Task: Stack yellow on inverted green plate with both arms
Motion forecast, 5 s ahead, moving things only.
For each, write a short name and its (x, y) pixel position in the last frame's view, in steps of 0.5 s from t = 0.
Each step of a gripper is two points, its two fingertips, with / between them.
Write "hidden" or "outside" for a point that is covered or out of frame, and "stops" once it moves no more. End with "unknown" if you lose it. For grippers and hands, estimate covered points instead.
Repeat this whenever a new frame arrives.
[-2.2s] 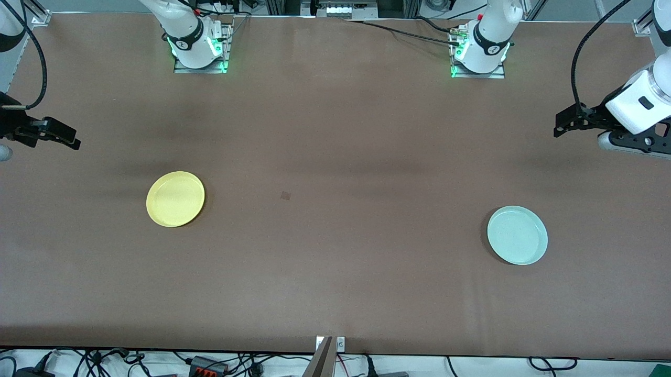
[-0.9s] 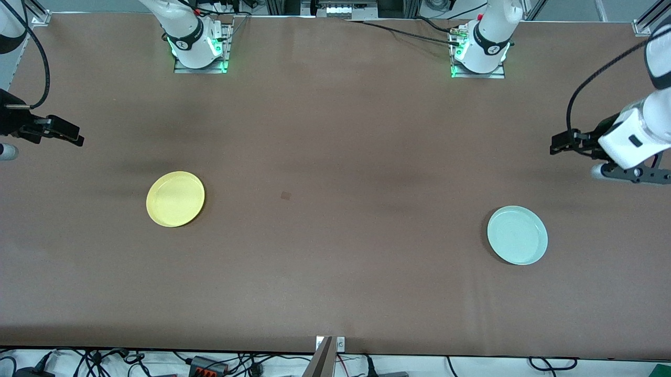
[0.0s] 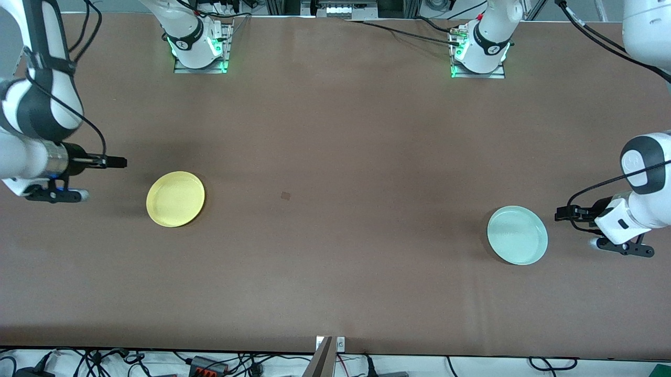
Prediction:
yellow plate: (175, 199) (175, 199) (175, 199) (175, 199) (175, 199) (173, 197) (173, 193) (165, 185) (170, 185) (180, 185) (186, 184)
pale green plate: (517, 235) (517, 235) (517, 235) (526, 234) (536, 233) (507, 224) (454, 211) (413, 197) (404, 194) (389, 190) (375, 188)
robot's left gripper: (556, 218)/(588, 223) (546, 235)/(569, 243) (541, 244)/(549, 246) (548, 251)/(549, 252) (570, 246)/(571, 246) (542, 236)/(543, 237) (481, 211)/(482, 211) (431, 188)/(431, 188) (416, 184)/(416, 184) (399, 181)/(406, 178) (349, 183)/(375, 178)
robot's right gripper: (92, 161)/(124, 163) (116, 175)/(145, 177) (125, 186)/(152, 188) (130, 187)/(156, 189) (138, 187)/(156, 188) (147, 188)/(152, 188) (148, 187)/(149, 187) (132, 179)/(133, 179) (134, 183)/(134, 183) (150, 183)/(151, 183) (151, 183)/(152, 183)

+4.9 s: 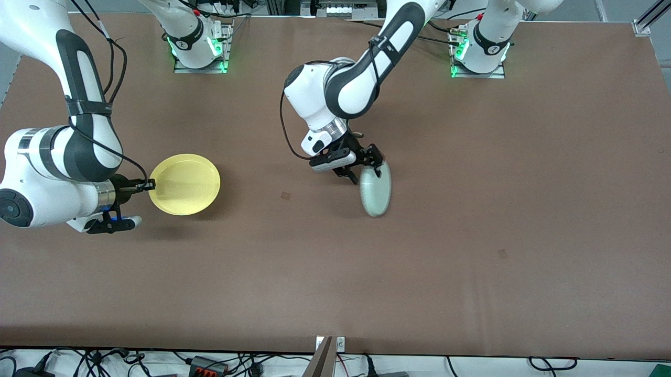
yellow plate: (185, 184) (192, 185) (199, 185) (240, 185) (282, 185) (326, 185) (373, 185) (373, 185) stops
robot's left gripper: (358, 182)/(380, 177) (332, 198)/(361, 194) (345, 208)/(375, 202) (398, 208)/(432, 206) (428, 212)/(463, 213) (475, 208)/(512, 213) (512, 194)/(548, 200) (522, 162)/(558, 168) (546, 121)/(587, 128) (549, 119)/(591, 126) (561, 137)/(605, 143)
robot's right gripper: (151, 183)/(152, 183) (152, 183)/(153, 183) (164, 185)/(165, 185) (193, 182)/(194, 182) (240, 176)/(241, 176) (310, 177)/(311, 177) (347, 174)/(348, 174) (347, 173)/(348, 173) (346, 174)/(347, 174) (348, 176)/(349, 176) (345, 176)/(356, 179)

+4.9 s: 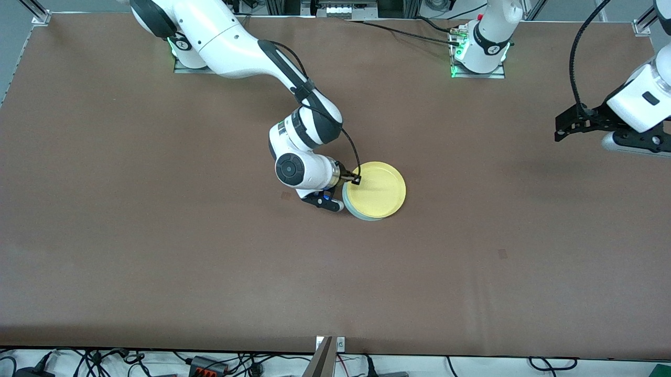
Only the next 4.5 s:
robot's right gripper: (347, 175)/(353, 177) (314, 184)/(341, 190) (240, 194)/(272, 199) (158, 207)/(194, 211) (54, 192)/(95, 196) (23, 162)/(66, 165) (39, 148)/(80, 151) (46, 136)/(86, 138) stops

